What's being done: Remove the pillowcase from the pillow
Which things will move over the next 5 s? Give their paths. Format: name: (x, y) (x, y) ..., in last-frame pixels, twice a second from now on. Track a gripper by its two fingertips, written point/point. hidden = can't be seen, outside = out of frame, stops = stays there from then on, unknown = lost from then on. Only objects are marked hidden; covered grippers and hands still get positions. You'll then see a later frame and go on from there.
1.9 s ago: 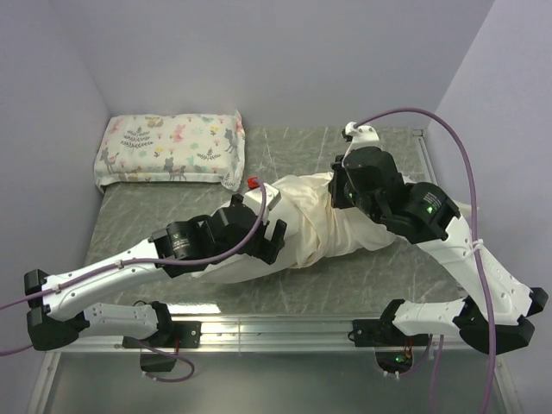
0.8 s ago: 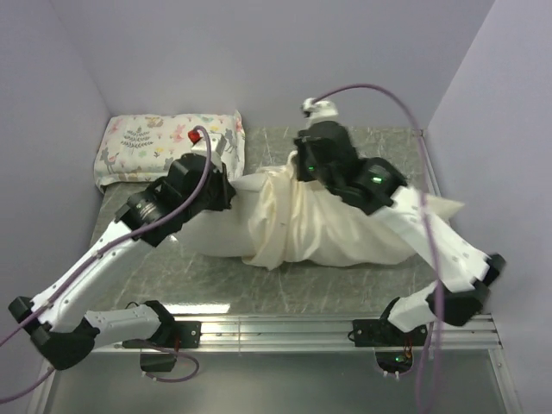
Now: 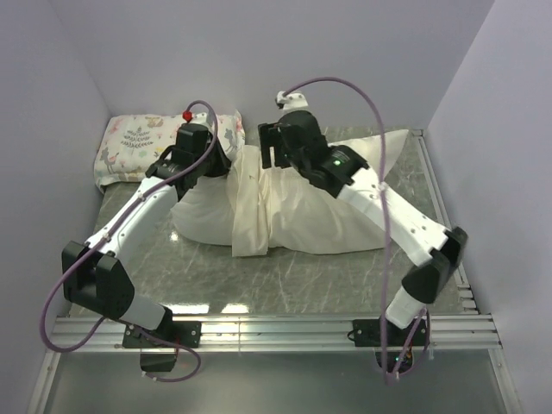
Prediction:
white pillow: (280, 205) (278, 198) (278, 197) (265, 194) (251, 190) (252, 189) (254, 192) (240, 203) (232, 205) stops
cream satin pillowcase: (312, 199) (312, 192) (311, 190) (299, 183) (287, 177) (288, 176) (295, 184) (300, 200) (289, 200) (285, 200) (300, 195)
robot's left gripper: (229, 166)/(231, 166) (230, 162)/(232, 161) (226, 161)/(228, 160) (196, 163)/(223, 156) (183, 179)/(215, 171) (200, 208)/(229, 199) (202, 185)/(203, 185) (173, 186)/(174, 186) (169, 194)/(169, 194) (169, 192)/(169, 192) (168, 183)/(169, 183)
robot's right gripper: (263, 152)/(289, 146) (269, 212)/(295, 204) (289, 220)/(289, 220) (309, 216)/(309, 216) (298, 194)/(298, 194) (297, 194)/(297, 194) (323, 182)/(323, 182) (345, 188)/(345, 188) (315, 212)/(335, 210) (302, 241)/(302, 241) (375, 197)/(375, 197)

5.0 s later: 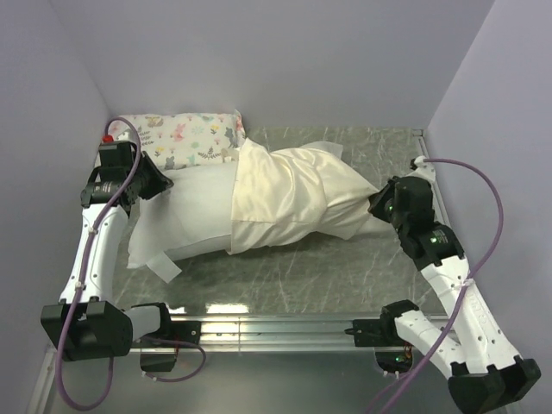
white pillow: (235, 205) (238, 209) (242, 211) (245, 212) (265, 232) (269, 229) (324, 209) (327, 208) (308, 200) (276, 186) (267, 184)
cream satin pillowcase: (300, 195) (299, 200) (298, 204) (298, 206) (325, 232) (346, 215) (377, 206) (377, 208) (358, 209) (328, 209) (319, 203)
robot's left gripper: (168, 182)/(168, 182) (171, 187)/(171, 187) (168, 200)/(186, 192) (192, 165)/(218, 156) (223, 200)/(226, 199) (202, 194)/(202, 194) (215, 189)/(241, 187) (255, 224)/(284, 229) (269, 214)/(269, 214) (261, 164)/(261, 164) (250, 165)/(250, 165)
robot's right gripper: (373, 197)/(373, 197) (361, 195)/(372, 200) (298, 155)/(322, 154) (245, 169)/(263, 163) (283, 189)/(283, 189) (322, 171)/(322, 171) (325, 172)/(325, 172) (312, 178)/(330, 179) (338, 208)/(362, 210) (342, 204)/(369, 203) (306, 262)/(331, 249)

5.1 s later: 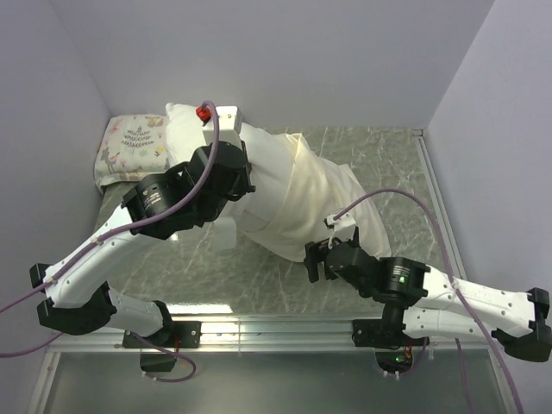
white pillow: (266, 184) (259, 182) (289, 190) (259, 197) (250, 197) (250, 197) (252, 197) (253, 197) (254, 196) (248, 194) (224, 191)
cream satin pillowcase: (317, 202) (309, 202) (370, 180) (313, 179) (299, 177) (298, 180) (295, 181) (293, 183) (290, 182) (288, 181) (297, 180)
robot's left gripper: (249, 165)/(249, 165) (242, 159)/(242, 159) (217, 159)/(217, 159) (195, 185)/(221, 179) (209, 182)/(242, 181) (211, 200)/(241, 198) (209, 198)/(237, 195) (215, 197)/(237, 194) (222, 196)/(223, 196) (213, 195)/(213, 195) (137, 176)/(137, 176)
robot's right gripper: (305, 259)/(333, 248) (329, 233)/(329, 233) (353, 142)/(353, 142) (262, 186)/(262, 186) (254, 167)/(254, 167) (263, 166)/(263, 166) (278, 160)/(278, 160) (292, 155)/(292, 155) (321, 146)/(349, 149) (332, 153)/(332, 153) (385, 156)/(385, 156)

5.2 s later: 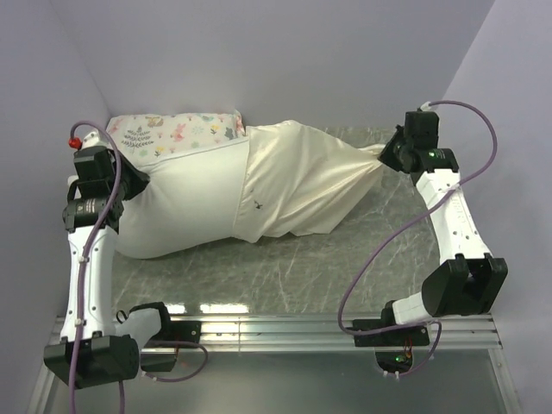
white pillow: (216, 190) (212, 193) (211, 193) (214, 196) (239, 207) (262, 208) (269, 208) (247, 199) (223, 201) (209, 210) (213, 214)
cream satin pillowcase: (300, 179) (291, 185) (296, 182) (313, 175) (339, 180) (363, 200) (366, 215) (351, 207) (346, 210) (347, 220) (380, 197)
robot's left gripper: (144, 176)/(144, 176) (150, 176)/(150, 176) (152, 176)/(152, 176) (155, 177)/(155, 177) (165, 183)/(165, 183) (208, 163)/(240, 161) (273, 204)/(296, 211) (238, 188)/(238, 188) (216, 184)/(216, 184) (195, 183)/(195, 183) (192, 186)/(192, 186)
robot's right gripper: (382, 158)/(382, 158) (306, 175)/(331, 176) (256, 220)/(274, 216) (322, 196)/(322, 196) (364, 178)/(364, 178) (362, 181)/(362, 181) (354, 185)/(354, 185) (367, 183)/(367, 183) (370, 181)/(370, 181) (386, 186)/(386, 186) (415, 142)/(415, 142)

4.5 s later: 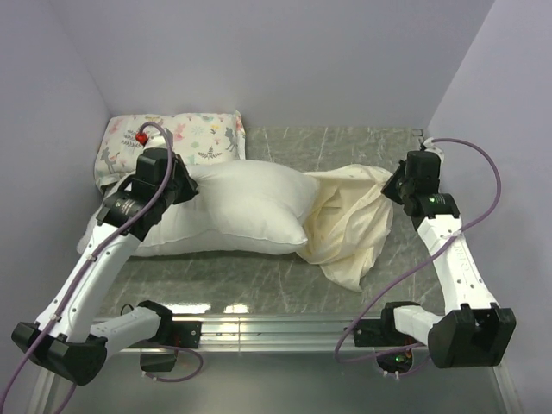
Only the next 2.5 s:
white pillow: (209, 210) (213, 214) (218, 218) (230, 221) stops
cream satin pillowcase: (347, 220) (380, 198) (406, 186) (404, 212) stops
robot's left gripper: (195, 183)/(195, 183) (192, 186)/(192, 186) (221, 194)/(221, 194) (237, 202)/(246, 202) (225, 197)/(249, 196) (212, 203)/(237, 202)
robot's right gripper: (386, 186)/(386, 186) (415, 142)/(415, 142) (408, 147)/(408, 147) (365, 210)/(385, 222) (334, 184)/(361, 191) (319, 191)/(348, 195)

